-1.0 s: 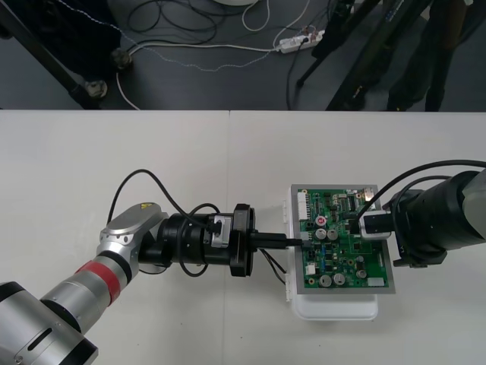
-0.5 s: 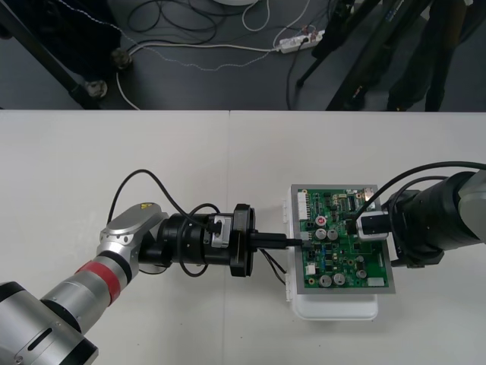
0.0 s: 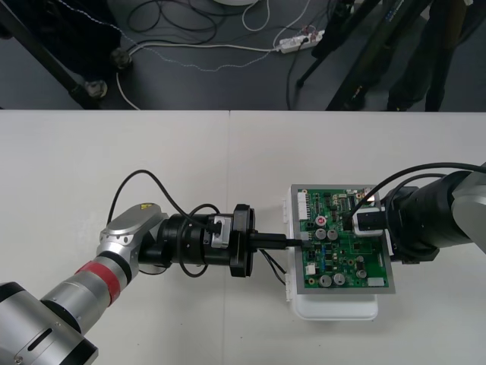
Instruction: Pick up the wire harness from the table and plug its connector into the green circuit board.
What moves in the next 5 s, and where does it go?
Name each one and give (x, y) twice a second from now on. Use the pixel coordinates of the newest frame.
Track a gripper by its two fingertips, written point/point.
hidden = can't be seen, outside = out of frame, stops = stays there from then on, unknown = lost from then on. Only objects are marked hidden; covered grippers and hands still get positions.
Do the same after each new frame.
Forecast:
robot's left gripper: (281, 248)/(281, 246) (280, 248)/(280, 246) (280, 247)/(280, 246) (280, 250)/(280, 249) (280, 250)/(280, 249) (280, 250)/(280, 248) (281, 249)/(281, 247) (284, 248)/(284, 247) (287, 248)/(287, 247) (289, 248)/(289, 247) (289, 256)/(289, 234)

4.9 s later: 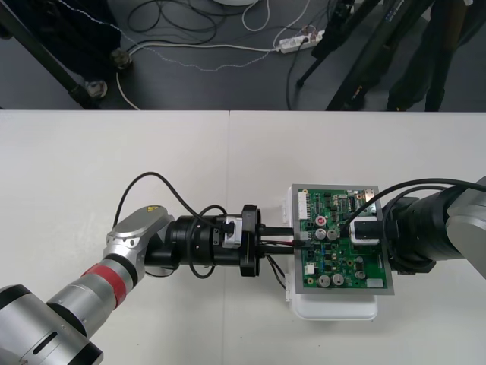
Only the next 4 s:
robot's left gripper: (289, 253)/(289, 240) (271, 255)/(272, 209) (248, 235)/(252, 187) (217, 191)/(222, 140) (183, 158)/(187, 105) (156, 124)/(161, 67) (147, 117)/(150, 63) stops
robot's right gripper: (386, 260)/(381, 213) (394, 268)/(386, 220) (411, 262)/(403, 213) (417, 247)/(409, 192) (402, 252)/(386, 186) (375, 219)/(367, 148) (377, 224)/(366, 149) stops

